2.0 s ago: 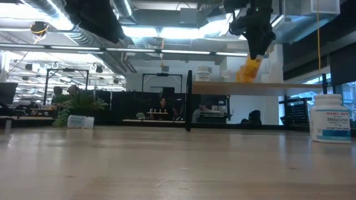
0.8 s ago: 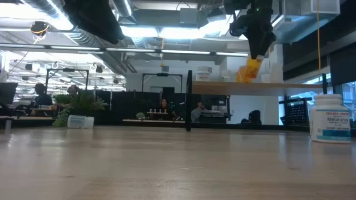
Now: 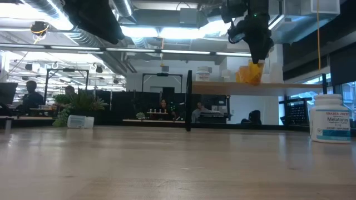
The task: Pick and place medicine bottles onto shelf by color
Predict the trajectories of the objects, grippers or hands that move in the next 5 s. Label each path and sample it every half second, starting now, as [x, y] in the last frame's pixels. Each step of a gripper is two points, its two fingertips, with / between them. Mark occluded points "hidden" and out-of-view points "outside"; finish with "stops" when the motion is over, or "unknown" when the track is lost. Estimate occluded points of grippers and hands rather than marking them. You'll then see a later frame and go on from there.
robot's right gripper: [255, 60]/[259, 63] [250, 62]/[254, 64] stops

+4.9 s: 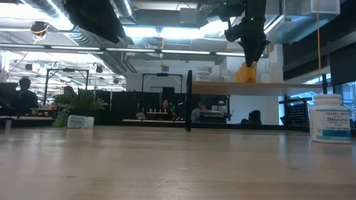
robot's left gripper: [119, 42]/[125, 38] [119, 42]/[125, 38] [119, 42]/[125, 38] [119, 42]/[125, 38] [119, 42]/[125, 38] [120, 42]/[126, 38] [100, 61]/[98, 69] [84, 93]/[76, 99] [87, 111]/[82, 111] [94, 118]/[88, 120] [94, 119]/[89, 124]
robot's right gripper: [248, 63]/[252, 64] [243, 56]/[249, 57] [245, 37]/[250, 38] [250, 6]/[251, 13] outside outside outside outside stops

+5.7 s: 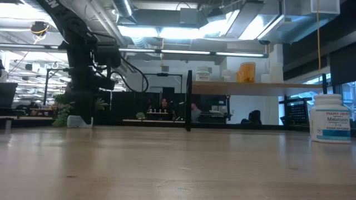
clear pill bottle with white cap: [80, 122] [81, 122] [80, 122] [80, 122] [80, 122] [81, 122] [81, 122] [81, 122] [81, 122] [82, 122] [90, 117]
robot's left gripper: [92, 119]/[89, 124] [90, 119]/[89, 124] [86, 122]/[84, 127] [89, 121]/[88, 126] [90, 119]/[88, 125] [88, 119]/[87, 125] [86, 120]/[87, 126] [88, 120]/[90, 125] [88, 120]/[91, 124] [86, 125]/[88, 130] [93, 122]/[94, 125]

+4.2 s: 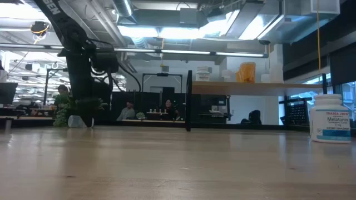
clear pill bottle with white cap: [81, 122] [82, 122] [101, 109] [129, 90] [153, 61] [172, 50] [186, 60] [195, 69] stops
robot's left gripper: [87, 122]/[90, 126] [88, 123]/[90, 128] [96, 122]/[97, 124] [133, 106]/[135, 105] [163, 50]/[165, 46] [180, 35]/[183, 28] [193, 58]/[196, 53] [201, 57]/[203, 51] [202, 54]/[204, 47] stops
robot's right gripper: outside outside outside outside outside outside outside outside/[222, 2] [225, 30]/[196, 29] [221, 35]/[188, 33] [217, 40]/[183, 38]

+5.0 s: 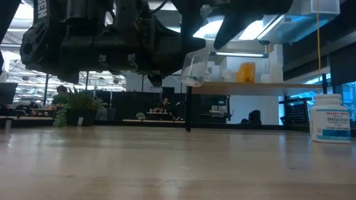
clear pill bottle with white cap: [195, 67] [195, 64] [194, 65] [193, 65] [192, 66] [196, 66] [201, 67] [219, 63] [231, 55] [234, 40] [235, 31]
robot's left gripper: [203, 53]/[204, 45] [203, 51]/[203, 42] [203, 51]/[203, 42] [203, 52]/[204, 43] [203, 52]/[204, 41] [204, 57]/[204, 42] [196, 70]/[196, 59] [186, 77]/[185, 67] [172, 48]/[169, 37] [156, 29]/[153, 19] [150, 19]/[147, 10]
robot's right gripper: [217, 40]/[183, 38] [217, 51]/[182, 49] [213, 55]/[181, 51] [204, 56]/[185, 53] [202, 55]/[185, 53] [206, 56]/[188, 54] [210, 58]/[192, 56] [232, 62]/[215, 63] [240, 31]/[226, 34] [240, 12]/[233, 16] [229, 24]/[234, 29]

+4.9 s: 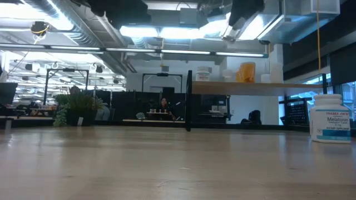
clear pill bottle with white cap: [236, 29] [233, 41] [230, 52] [228, 59] [228, 59] [229, 59] [229, 59] [230, 61] [231, 63] [230, 66] [230, 68]
robot's left gripper: [150, 19]/[147, 10] [148, 24]/[145, 16] [148, 24]/[145, 16] [148, 24]/[145, 16] [148, 25]/[144, 17] [148, 25]/[144, 17] [148, 25]/[144, 17] [148, 25]/[144, 17] [148, 25]/[144, 17] [147, 27]/[142, 20] [146, 29]/[141, 22]
robot's right gripper: [230, 21]/[234, 25] [224, 37]/[231, 41] [223, 48]/[229, 49] [223, 55]/[229, 55] [225, 56]/[230, 55] [224, 55]/[229, 55] [225, 55]/[230, 54] [224, 56]/[229, 55] [224, 61]/[229, 60] [227, 62]/[231, 62] [226, 64]/[230, 64]

